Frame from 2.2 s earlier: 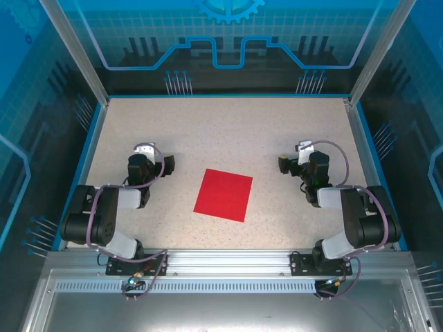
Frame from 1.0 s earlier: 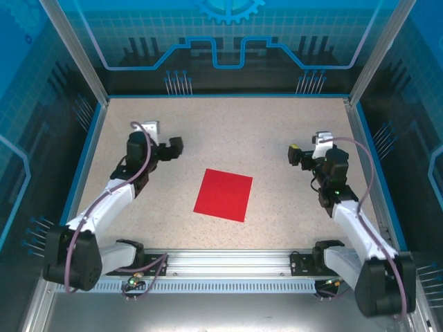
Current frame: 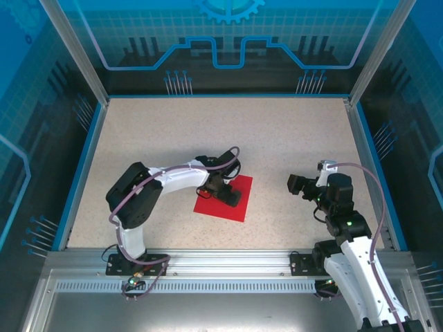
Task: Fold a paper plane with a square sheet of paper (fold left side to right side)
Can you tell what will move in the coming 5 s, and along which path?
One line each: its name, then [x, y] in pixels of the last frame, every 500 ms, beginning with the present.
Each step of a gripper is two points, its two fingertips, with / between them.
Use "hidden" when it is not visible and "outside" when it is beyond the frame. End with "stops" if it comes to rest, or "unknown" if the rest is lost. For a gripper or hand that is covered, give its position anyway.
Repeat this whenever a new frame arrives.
red square paper: [224, 195] [228, 191] [231, 187] [231, 187] [231, 187] [231, 187] [227, 186] [234, 173] [238, 172] [239, 175] [241, 175]
robot's left gripper: [212, 191]/[233, 202] [219, 183]/[240, 192] [224, 177]/[246, 184] [208, 180]/[223, 179] [210, 187]/[221, 185] [211, 189]/[219, 188] [211, 185]/[218, 184] [202, 170]/[213, 168] [207, 158]/[215, 162] [222, 166]/[226, 170] [228, 167]/[228, 167]
robot's right gripper: [293, 176]/[316, 179] [293, 176]/[316, 180] [281, 180]/[302, 185] [247, 179]/[270, 181] [243, 183]/[266, 184] [229, 185]/[252, 183] [229, 187]/[241, 186] [234, 180]/[239, 179] [247, 174]/[249, 171] [246, 182]/[247, 177] [256, 171]/[271, 162]

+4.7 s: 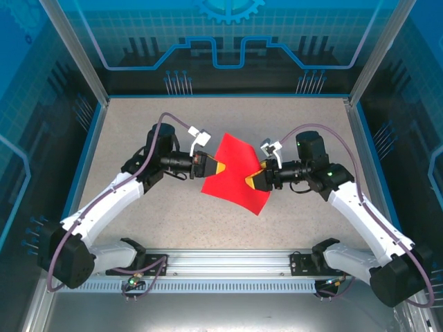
red square paper: [239, 174] [242, 175] [237, 183] [239, 185] [244, 185] stops
robot's left gripper: [225, 167]/[225, 167] [228, 171]/[228, 171] [222, 178]/[223, 178] [226, 181]/[233, 179] [236, 182]/[244, 179] [237, 182]/[243, 180] [237, 182]/[242, 180] [232, 184]/[241, 181] [235, 188]/[243, 187] stops
robot's right gripper: [247, 180]/[249, 174] [259, 171]/[278, 166] [247, 184]/[252, 185] [244, 189]/[250, 190] [247, 185]/[256, 186] [247, 174]/[254, 176] [250, 180]/[250, 180] [257, 183]/[257, 183] [257, 185]/[258, 185] [267, 175]/[278, 176] [268, 179]/[280, 180]

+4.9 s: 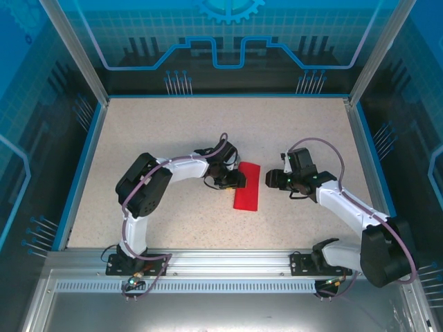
robot's left gripper: [235, 188]/[243, 188] [234, 188]/[242, 188] [234, 188]/[242, 188] [234, 188]/[242, 188] [234, 188]/[242, 188] [234, 188]/[242, 188] [228, 180]/[239, 180] [240, 186]/[245, 185] [234, 190]/[238, 190] [229, 184]/[232, 184] [238, 191]/[241, 191]
robot's right gripper: [269, 179]/[280, 180] [268, 179]/[280, 181] [268, 180]/[279, 182] [265, 183]/[275, 185] [255, 187]/[256, 187] [252, 189]/[253, 189] stops

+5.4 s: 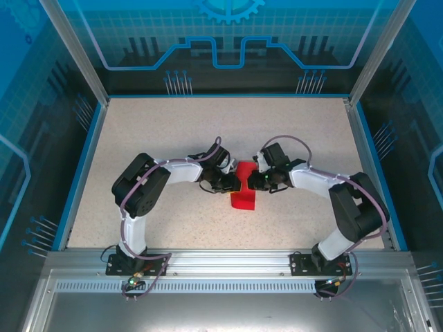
robot's left gripper: [237, 192]/[240, 191] [237, 192]/[239, 191] [232, 198]/[235, 198] [227, 211]/[230, 211] [237, 198]/[239, 198] [231, 209]/[233, 208] [232, 203]/[236, 203] [235, 187]/[240, 186] stops
robot's right gripper: [249, 186]/[250, 186] [240, 174]/[241, 174] [242, 179]/[243, 179] [242, 178]/[243, 179] [242, 179]/[243, 179] [242, 179]/[242, 180] [240, 179]/[243, 179] [246, 168]/[257, 168] [248, 185]/[253, 186] [252, 185]/[252, 185] [253, 189]/[253, 189]

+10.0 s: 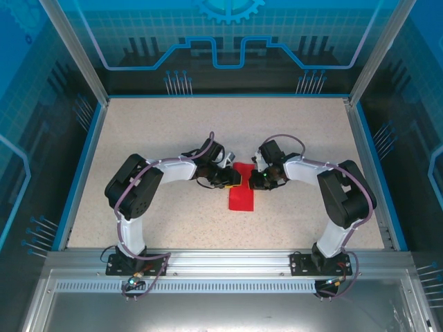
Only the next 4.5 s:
robot's left gripper: [236, 185]/[241, 184] [236, 185]/[241, 184] [236, 186]/[241, 184] [235, 188]/[239, 187] [234, 189]/[239, 188] [234, 189]/[238, 188] [234, 189]/[238, 188] [234, 188]/[238, 187] [233, 178]/[238, 177] [235, 173]/[240, 172]
robot's right gripper: [251, 187]/[251, 187] [251, 187]/[252, 187] [251, 187]/[252, 187] [251, 187]/[251, 187] [250, 187]/[251, 187] [249, 180]/[253, 180] [245, 204]/[248, 204] stops

